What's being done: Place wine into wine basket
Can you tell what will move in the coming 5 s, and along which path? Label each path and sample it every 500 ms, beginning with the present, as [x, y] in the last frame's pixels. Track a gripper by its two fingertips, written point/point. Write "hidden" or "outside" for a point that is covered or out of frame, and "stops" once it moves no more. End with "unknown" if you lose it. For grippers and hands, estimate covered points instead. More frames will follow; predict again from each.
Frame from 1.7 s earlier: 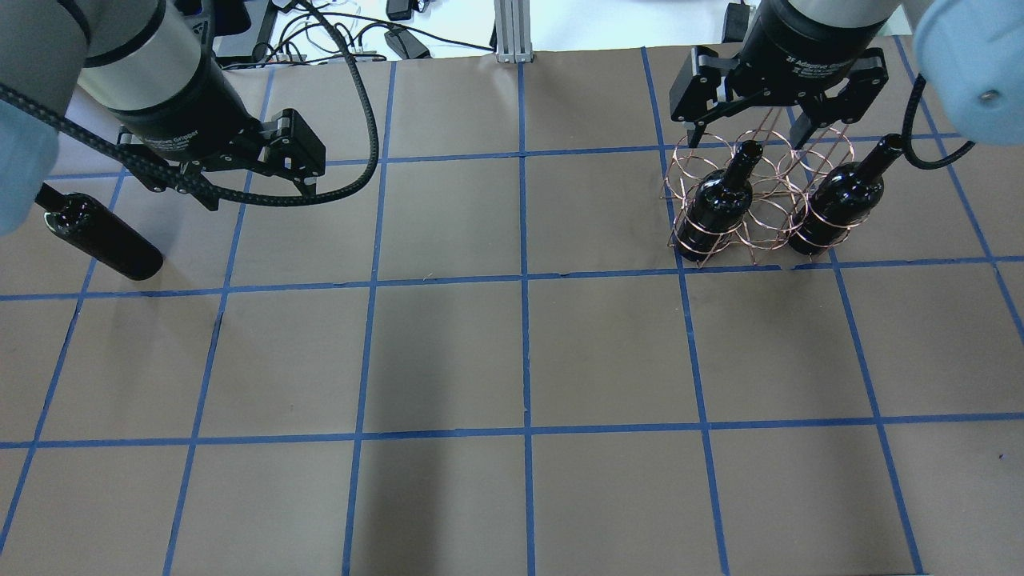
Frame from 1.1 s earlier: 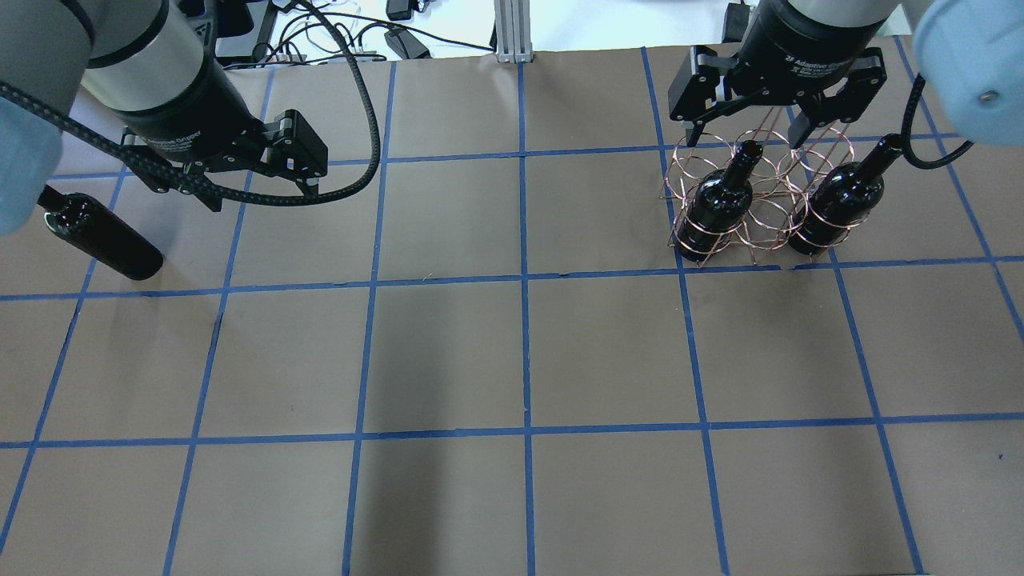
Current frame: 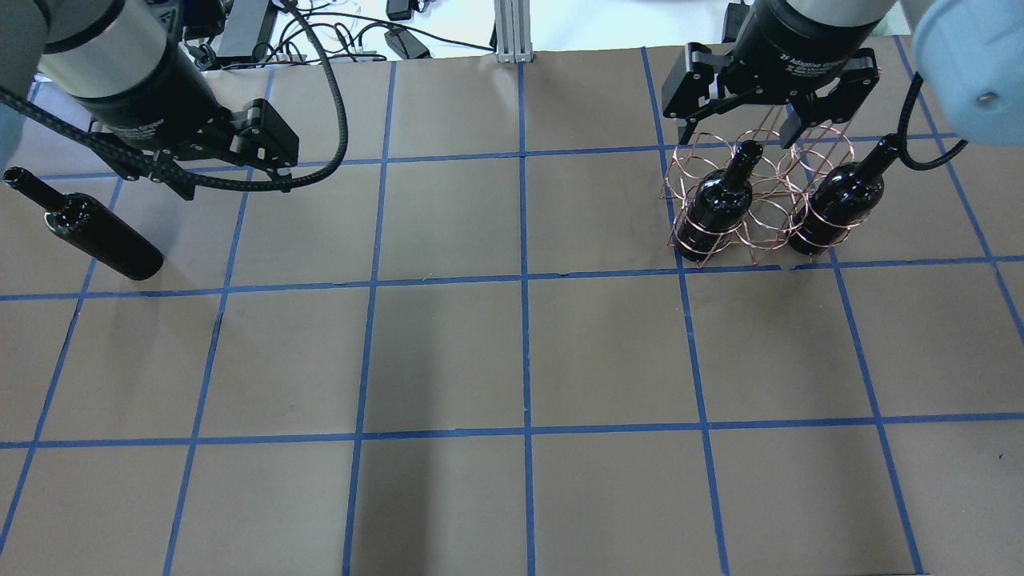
robot's left gripper: [196, 193]/[284, 185] [34, 175]/[123, 170] outside/[14, 181] outside/[5, 185] outside/[38, 183] [21, 184]/[74, 180] [32, 185]/[82, 184] [26, 193]/[73, 193] [27, 194]/[70, 195] [30, 197]/[64, 198] [39, 199]/[59, 199]

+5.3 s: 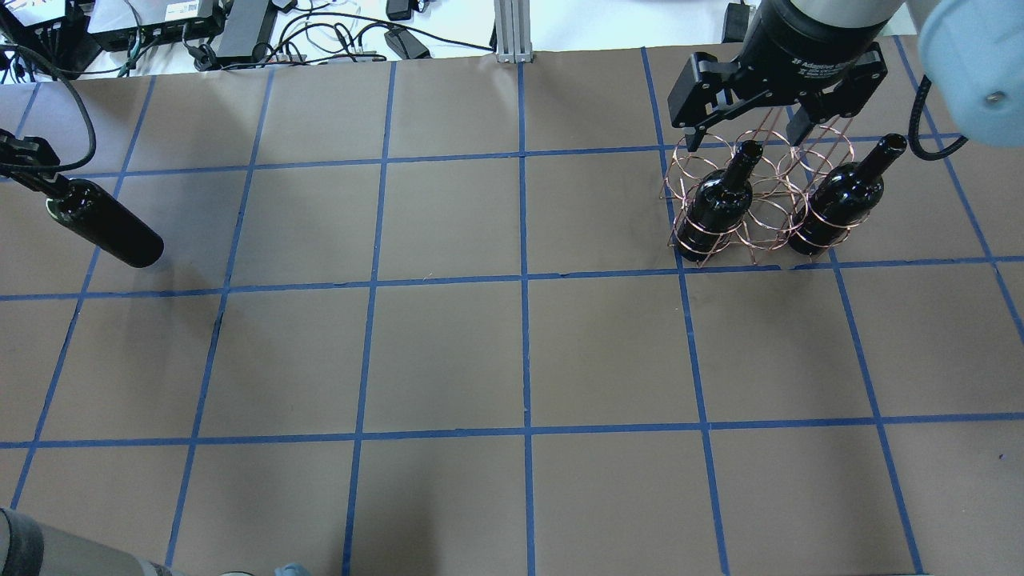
dark wine bottle: [98, 218] [122, 197] [238, 207] [366, 220] [380, 276] [391, 322] [393, 334] [396, 343] [398, 350] [395, 361] [390, 373]
robot's left gripper: [40, 185]/[61, 186] [101, 145]/[124, 145] [232, 131]/[256, 128] [336, 182]/[361, 177] [345, 246]/[370, 242] [363, 297]/[388, 293] [362, 306]/[387, 303] [366, 313]/[391, 310] [372, 317]/[397, 315] [368, 329]/[395, 326] [333, 312]/[409, 304]

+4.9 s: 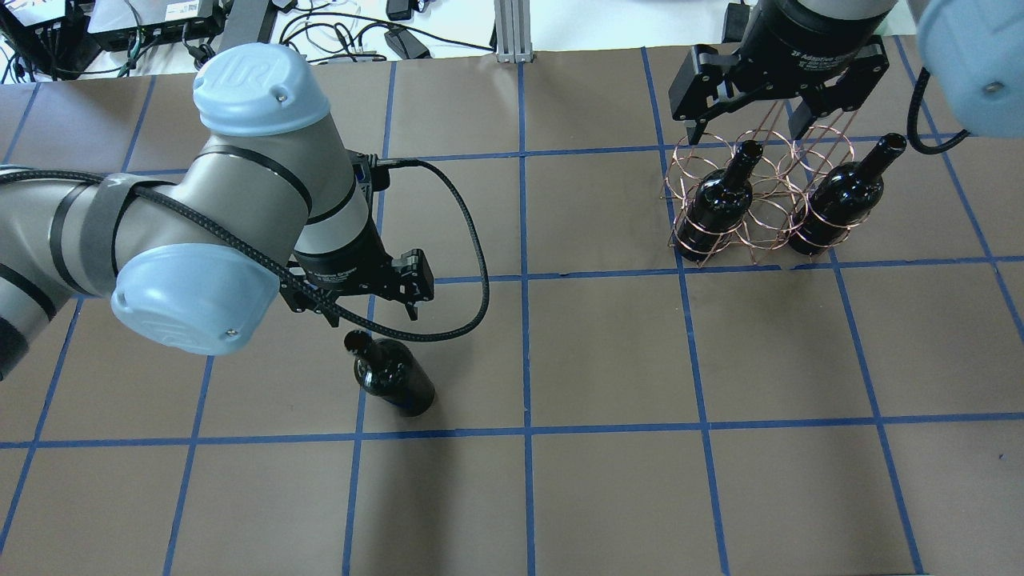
dark wine bottle: [390, 373] [390, 373] [390, 373] [390, 373] [390, 373] [390, 373] [390, 373] [391, 372] [399, 342] [523, 298] [657, 252]
robot's left gripper: [344, 320]/[408, 314] [303, 280]/[385, 269] [202, 206]/[286, 200] [69, 189]/[153, 189] [26, 196]/[106, 200] [28, 199]/[107, 205] [30, 201]/[108, 207] [31, 201]/[108, 207] [31, 201]/[109, 207] [36, 201]/[113, 206] [45, 199]/[121, 204]
robot's right gripper: [697, 134]/[792, 130] [692, 132]/[788, 131] [620, 148]/[711, 154] [471, 223]/[559, 232] [347, 296]/[431, 306] [329, 325]/[404, 332] [346, 335]/[412, 341] [368, 335]/[399, 338] [378, 316]/[404, 319] [532, 208]/[562, 210] [696, 155]/[729, 153]

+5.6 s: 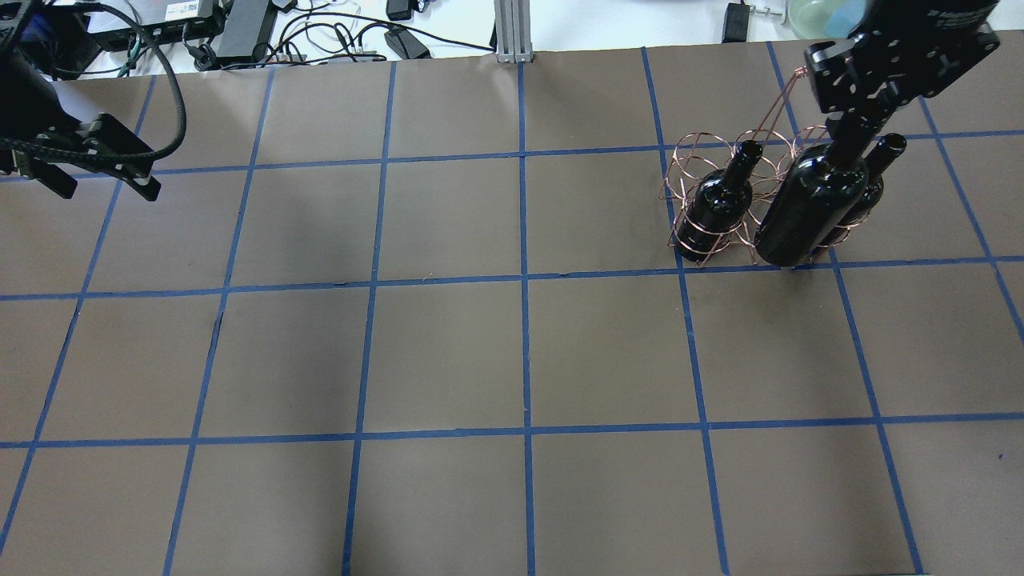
dark wine bottle: [811, 200] [811, 186] [811, 173] [811, 159] [801, 165] [795, 174] [785, 189] stops
robot's left gripper: [77, 192]/[156, 193] [124, 188]/[208, 186] [196, 195]/[282, 188] [219, 198]/[305, 192] stops
robot's right gripper: [844, 128]/[878, 123] [859, 93]/[891, 89] [854, 80]/[884, 76] [848, 94]/[876, 89] [836, 100]/[863, 96] [822, 117]/[848, 114] [810, 128]/[834, 125] [805, 133]/[829, 130] [802, 116]/[854, 109] [835, 83]/[930, 76] [790, 115]/[896, 115]

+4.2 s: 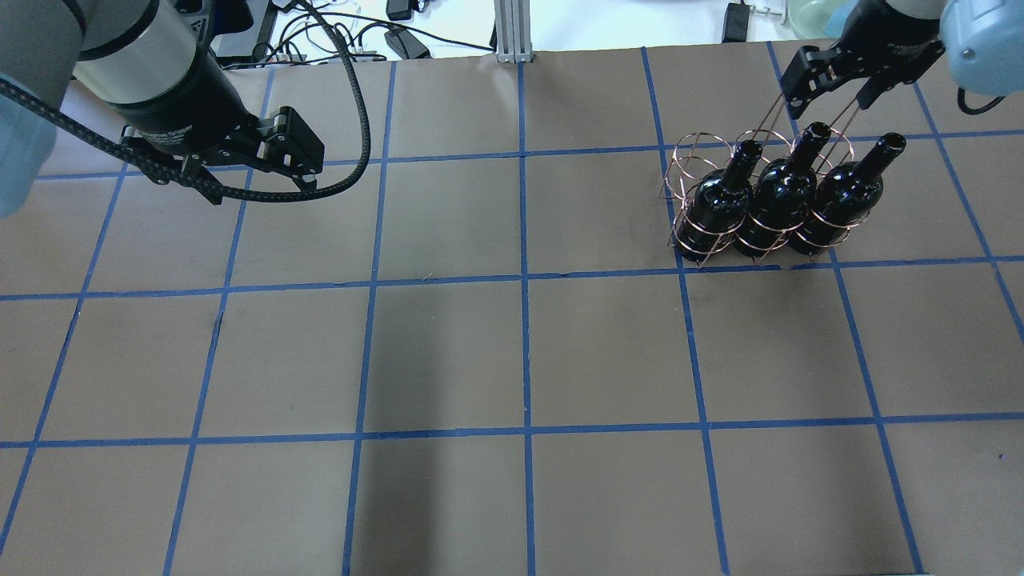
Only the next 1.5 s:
robot's right gripper: [808, 98]/[885, 87] [835, 88]/[938, 84] [773, 131]/[879, 133] [761, 130]/[864, 132]

